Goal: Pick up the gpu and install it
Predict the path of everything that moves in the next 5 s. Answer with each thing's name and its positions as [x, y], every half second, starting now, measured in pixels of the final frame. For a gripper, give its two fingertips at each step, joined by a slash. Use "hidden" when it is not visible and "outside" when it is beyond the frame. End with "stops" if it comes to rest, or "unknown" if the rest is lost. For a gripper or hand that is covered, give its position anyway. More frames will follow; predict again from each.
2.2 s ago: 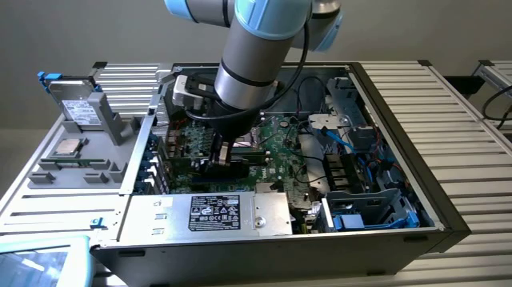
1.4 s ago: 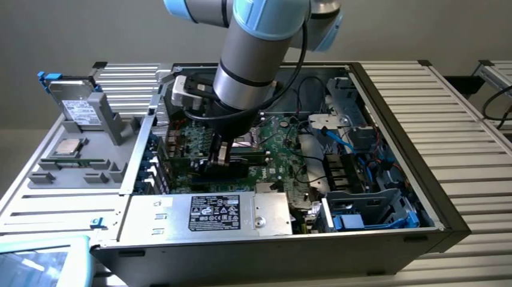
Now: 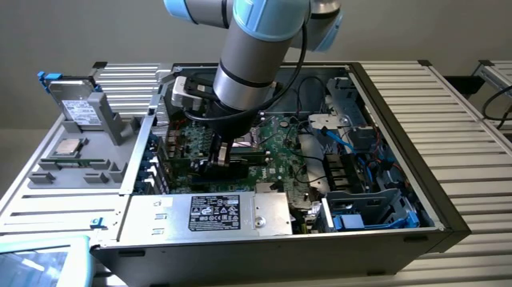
gripper: [212, 164]/[211, 171] [212, 164]/[211, 171] [212, 163]/[211, 172] [212, 162]/[211, 173] [213, 158]/[211, 175] [212, 156]/[211, 172] [212, 153]/[210, 169] [215, 154]/[214, 166] [219, 156]/[218, 159] [221, 157]/[221, 157] [222, 159]/[222, 160]

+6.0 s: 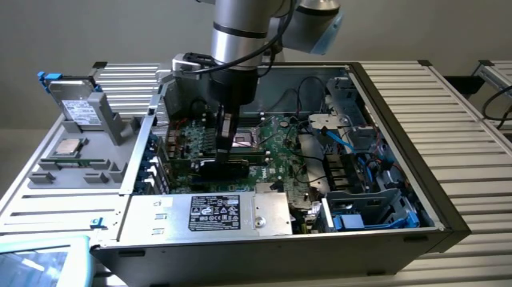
gripper: [222, 159]/[222, 160] [223, 155]/[223, 156] [224, 151]/[223, 152] [224, 148]/[224, 149] [223, 147]/[222, 147] [220, 147]/[220, 147] [219, 147]/[219, 148] [218, 147]/[218, 148] stops

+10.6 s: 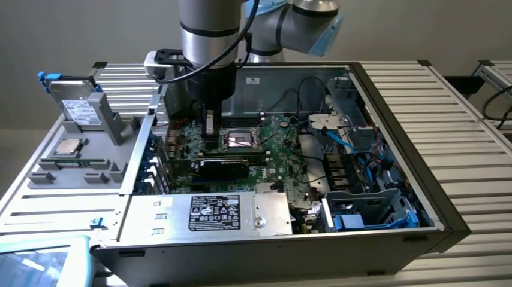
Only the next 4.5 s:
gripper: [212, 146]/[212, 147] [209, 146]/[209, 147] [208, 147]/[208, 148] [208, 148]/[208, 149] [207, 149]/[207, 150] [206, 150]/[206, 151] [206, 152]/[206, 153] [205, 153]/[205, 154] stops

